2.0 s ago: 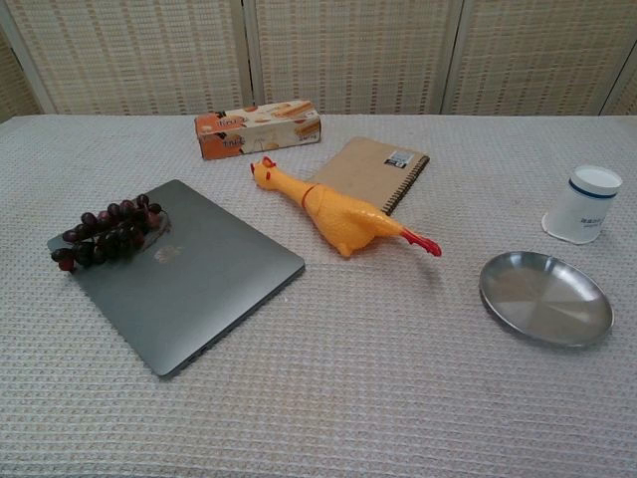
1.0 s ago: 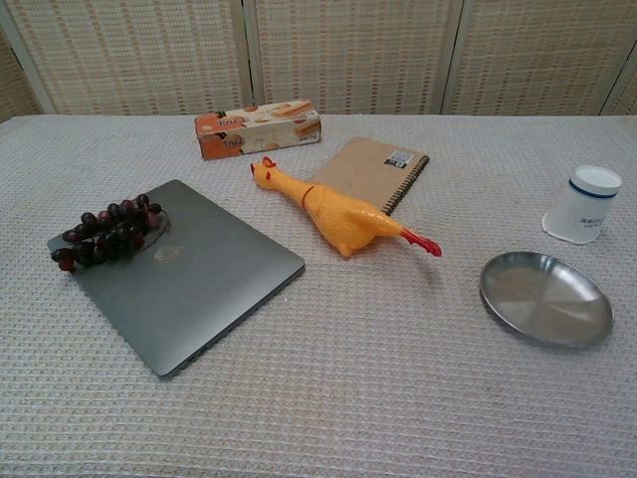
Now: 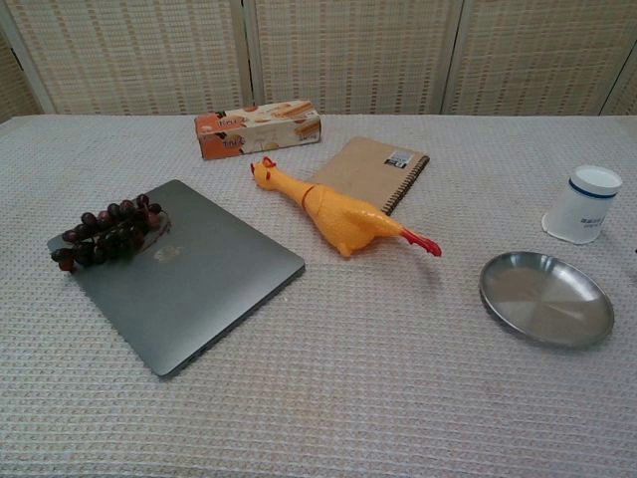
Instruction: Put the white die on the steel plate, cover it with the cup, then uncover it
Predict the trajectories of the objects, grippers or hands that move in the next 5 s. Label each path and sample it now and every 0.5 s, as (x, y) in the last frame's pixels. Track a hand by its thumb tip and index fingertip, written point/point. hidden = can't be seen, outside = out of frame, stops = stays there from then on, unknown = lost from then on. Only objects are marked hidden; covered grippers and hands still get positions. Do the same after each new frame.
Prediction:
white die: hidden hidden hidden hidden hidden (543, 271) (522, 287) (514, 293) stops
right robot hand: outside outside outside outside outside (562, 266)/(545, 240) (605, 218)/(567, 148) (633, 194)/(589, 115) (611, 212)/(574, 157) (590, 211)/(567, 183) (592, 198)/(571, 169)

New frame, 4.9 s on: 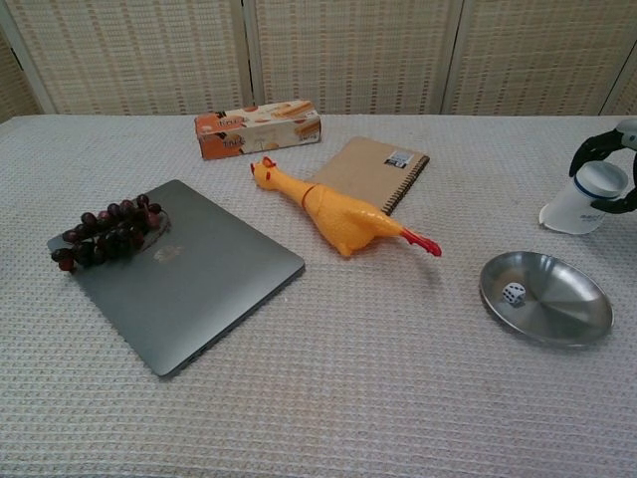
white paper cup: (583, 199) (578, 171) (579, 237) (546, 272) (549, 268) (557, 271) (569, 276) (565, 265) (584, 281) (552, 255) (552, 259)
right robot hand: (592, 204)/(571, 175) (589, 175)/(567, 145) (605, 238)/(560, 207) (567, 275)/(525, 246) (569, 272)/(528, 243) (574, 277)/(534, 248) (587, 283)/(545, 254) (581, 273)/(540, 246) (604, 289)/(558, 259) (568, 263)/(530, 235) (568, 266)/(529, 239)

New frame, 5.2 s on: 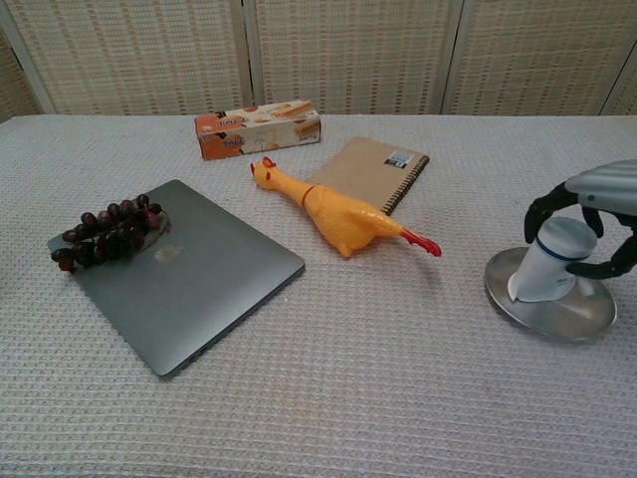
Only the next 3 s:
white paper cup: (551, 261) (579, 284) (566, 262) (600, 235) (623, 232) stops
right robot hand: (567, 268)/(529, 241) (597, 292)/(552, 263) (582, 269)/(542, 241) (618, 243)/(579, 214) (635, 235)/(607, 205) (635, 229)/(595, 177) outside

